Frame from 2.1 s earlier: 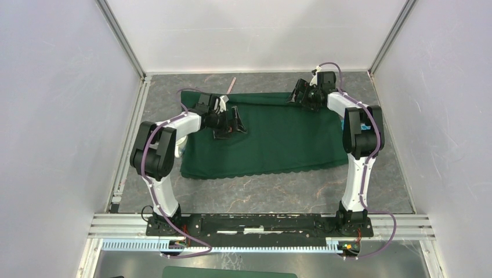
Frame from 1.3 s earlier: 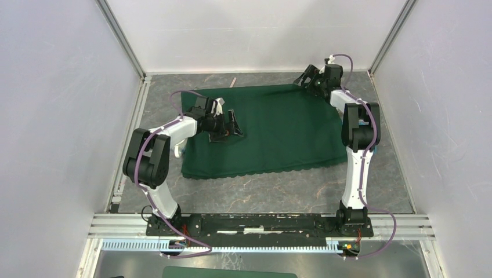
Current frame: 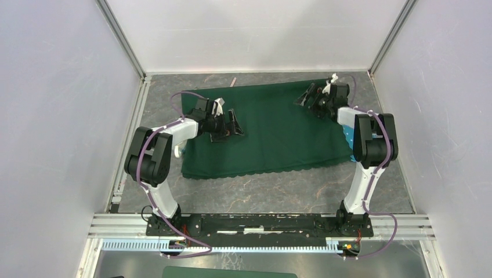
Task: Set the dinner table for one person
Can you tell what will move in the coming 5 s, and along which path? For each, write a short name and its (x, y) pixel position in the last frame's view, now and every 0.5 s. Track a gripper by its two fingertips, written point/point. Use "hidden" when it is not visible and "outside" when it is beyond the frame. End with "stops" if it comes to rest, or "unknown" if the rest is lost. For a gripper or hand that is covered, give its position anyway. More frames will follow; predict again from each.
dark green placemat: (264, 130) (265, 137) (266, 143) stops
robot's left gripper: (228, 139)/(243, 134) (228, 141)/(243, 137) (222, 159)/(237, 156) (218, 167)/(233, 164) (220, 161)/(235, 156) (223, 141)/(239, 135) (232, 121)/(247, 116) (243, 103)/(257, 98) (232, 89)/(244, 82) (225, 89)/(238, 81) (225, 96)/(237, 89)
robot's right gripper: (294, 103)/(307, 111) (296, 119)/(311, 124) (298, 136)/(314, 140) (299, 143)/(315, 146) (299, 135)/(316, 139) (301, 103)/(317, 108) (318, 82)/(333, 91) (313, 83)/(326, 93) (302, 86)/(315, 94) (317, 88)/(329, 98) (344, 98)/(360, 110)

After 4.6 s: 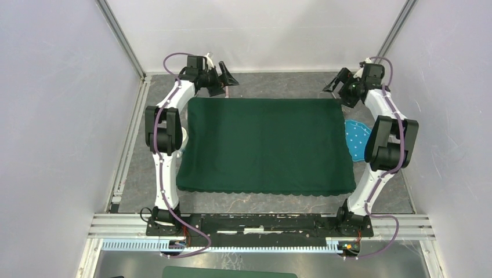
blue polka-dot plate: (354, 141) (354, 141) (354, 141) (354, 141) (354, 141) (354, 141) (351, 136) (353, 131) (356, 126) (361, 115) (363, 106)
robot's right gripper: (324, 90)/(338, 100) (347, 104)/(364, 115) (363, 138)/(379, 153) (366, 147)/(381, 162) (366, 148)/(380, 162) (363, 148)/(374, 161) (368, 147)/(370, 149) (372, 139)/(372, 139) (376, 134)/(376, 134) (386, 119)/(386, 119) (387, 114)/(387, 114)

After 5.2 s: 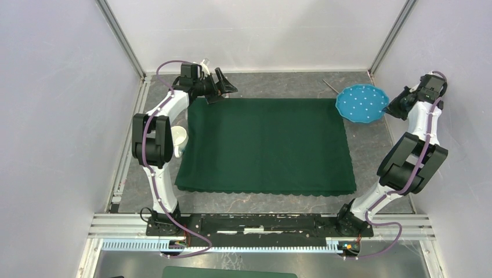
blue polka-dot plate: (362, 103) (339, 96) (303, 112) (280, 134) (266, 139) (257, 137) (256, 137) (258, 141) stops
robot's right gripper: (386, 109)/(386, 109) (362, 100)/(362, 100) (321, 108)/(321, 108) (301, 128)/(301, 128) (284, 133)/(284, 133) (276, 126)/(276, 126) (275, 128)/(275, 128) (269, 131)/(281, 131) (274, 120)/(290, 120) (298, 112)/(314, 116) (301, 124)/(317, 128)

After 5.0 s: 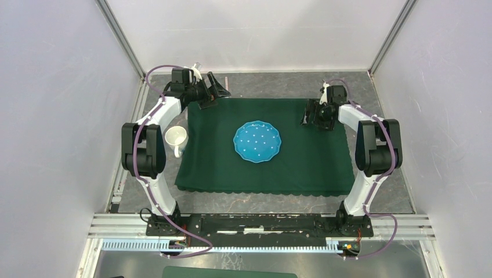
dark green placemat: (265, 147) (269, 146) (276, 143) stops
blue polka-dot plate: (258, 141) (261, 141) (269, 139) stops
robot's left gripper: (217, 102)/(230, 94) (217, 102)/(229, 94) (217, 103)/(229, 94) (217, 103)/(229, 95) (217, 104)/(229, 96) (216, 111)/(228, 102) (220, 116)/(232, 108) (227, 131)/(239, 122) (225, 142)/(238, 133) stops
robot's right gripper: (301, 124)/(317, 128) (314, 124)/(330, 129) (320, 121)/(336, 126) (310, 116)/(326, 119) (310, 119)/(326, 122) (323, 110)/(340, 115) (329, 106)/(346, 112) (335, 86)/(353, 93) (338, 79)/(353, 88) (341, 82)/(356, 91) (345, 83)/(360, 93)

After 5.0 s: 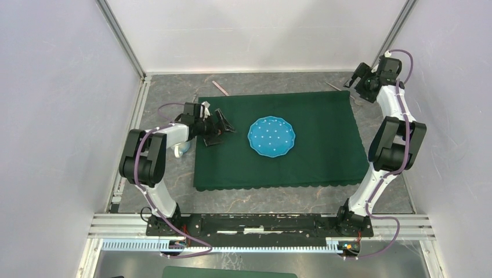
robot's left gripper: (222, 141)/(234, 131) (221, 136)/(234, 126) (225, 111)/(238, 103) (221, 117)/(236, 109) (220, 119)/(235, 111) (219, 122)/(234, 114) (219, 123)/(234, 114) (218, 121)/(233, 113) stops
robot's right gripper: (345, 85)/(360, 95) (344, 82)/(358, 91) (340, 79)/(353, 87) (346, 86)/(359, 95) (354, 93)/(367, 100) (356, 103)/(368, 108) (363, 92)/(375, 97) (357, 96)/(368, 100) (350, 100)/(361, 105) (349, 97)/(359, 102) (355, 91)/(364, 95)

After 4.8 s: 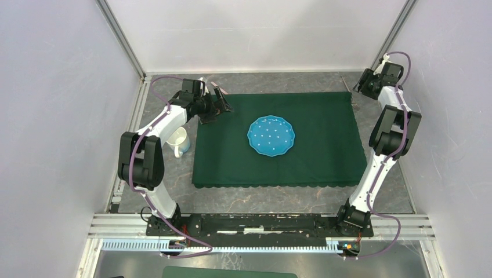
robot's right gripper: (354, 89)/(365, 93) (355, 92)/(363, 96) (353, 96)/(362, 100) (348, 99)/(356, 101) (351, 99)/(358, 100) (355, 101)/(361, 102) (361, 92)/(367, 94) (357, 96)/(363, 97) (355, 99)/(359, 101) (357, 101)/(357, 101) (355, 93)/(355, 93)

